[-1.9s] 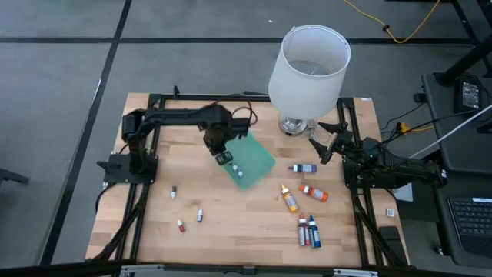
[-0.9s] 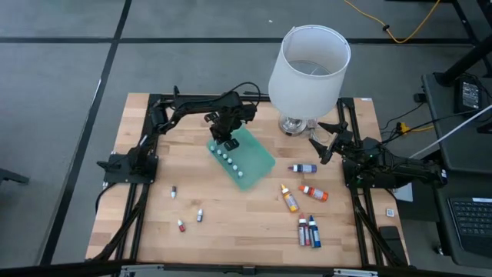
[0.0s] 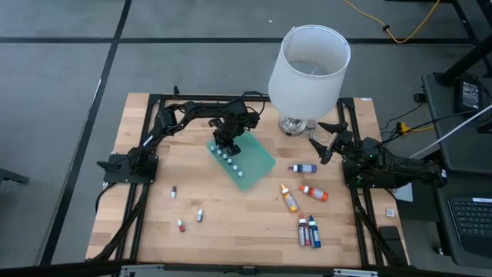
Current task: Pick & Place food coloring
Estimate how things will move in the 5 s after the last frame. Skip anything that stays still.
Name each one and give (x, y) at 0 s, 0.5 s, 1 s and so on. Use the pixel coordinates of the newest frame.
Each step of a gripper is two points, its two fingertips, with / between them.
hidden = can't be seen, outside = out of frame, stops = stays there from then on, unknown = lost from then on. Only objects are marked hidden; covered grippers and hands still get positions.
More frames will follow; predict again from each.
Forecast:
robot's left gripper: (218, 147)/(219, 149) (218, 144)/(222, 150) (221, 134)/(227, 143) (214, 123)/(221, 132) (200, 153)/(208, 161) (182, 170)/(196, 174) (174, 188)/(189, 193) (176, 204)/(188, 211) (184, 210)/(196, 217) (183, 207)/(196, 214) (169, 209)/(185, 211)

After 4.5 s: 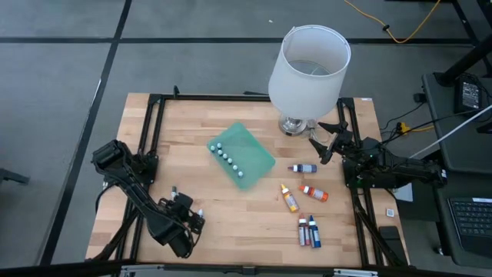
robot's left gripper: (183, 207)/(196, 214) (169, 209)/(185, 211) (169, 203)/(186, 207) (169, 201)/(185, 207) (170, 204)/(186, 207) (171, 204)/(188, 205) (168, 192)/(184, 193) (170, 192)/(185, 193) (174, 193)/(181, 193) (176, 193)/(180, 193) (177, 190)/(181, 191)

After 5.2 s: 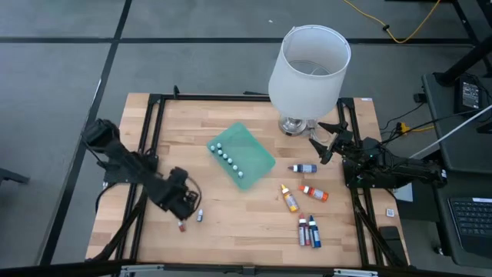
robot's left gripper: (180, 185)/(183, 187) (195, 168)/(197, 171) (203, 161)/(205, 164) (223, 156)/(226, 158) (225, 149)/(228, 150) (225, 149)/(228, 150) (223, 148)/(225, 148) (228, 143)/(231, 143) (227, 142)/(231, 142) (222, 148)/(225, 148) (222, 148)/(225, 148)

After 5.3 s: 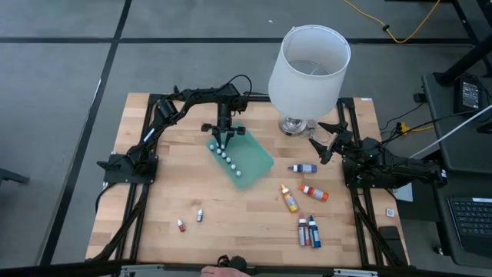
robot's left gripper: (221, 148)/(226, 148) (221, 146)/(226, 146) (223, 140)/(229, 142) (221, 141)/(228, 151) (217, 165)/(221, 181) (195, 188)/(205, 200) (191, 201)/(204, 208) (196, 209)/(211, 214) (199, 211)/(212, 215) (201, 214)/(209, 216) (201, 214)/(208, 218)

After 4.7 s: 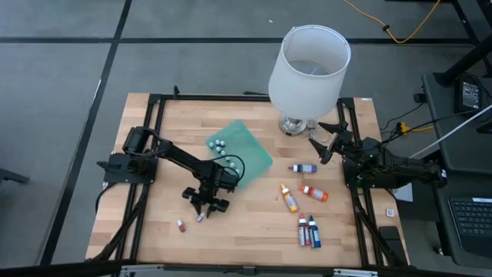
small blue food coloring bottle: (201, 217) (202, 216) (203, 215) (206, 213) (212, 196) hidden hidden hidden hidden hidden hidden
robot's left gripper: (201, 215)/(208, 218) (202, 215)/(207, 217) (204, 216)/(206, 217) (208, 209)/(210, 210) (214, 194)/(216, 195) (227, 161)/(228, 163) (231, 140)/(232, 142) (231, 138)/(233, 139) stops

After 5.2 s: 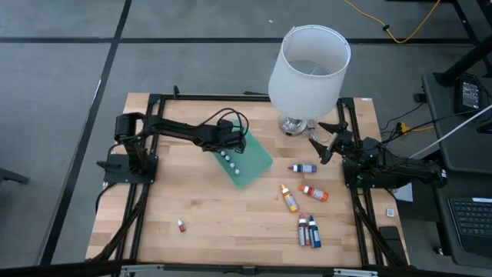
robot's left gripper: (228, 137)/(232, 138) (226, 149)/(234, 152) (206, 181)/(216, 190) (182, 200)/(196, 204) (177, 224)/(193, 222) (178, 225)/(193, 222) (178, 225)/(193, 221) (180, 224)/(192, 221) (183, 223)/(191, 221) (184, 224)/(192, 223) (186, 220)/(193, 221)

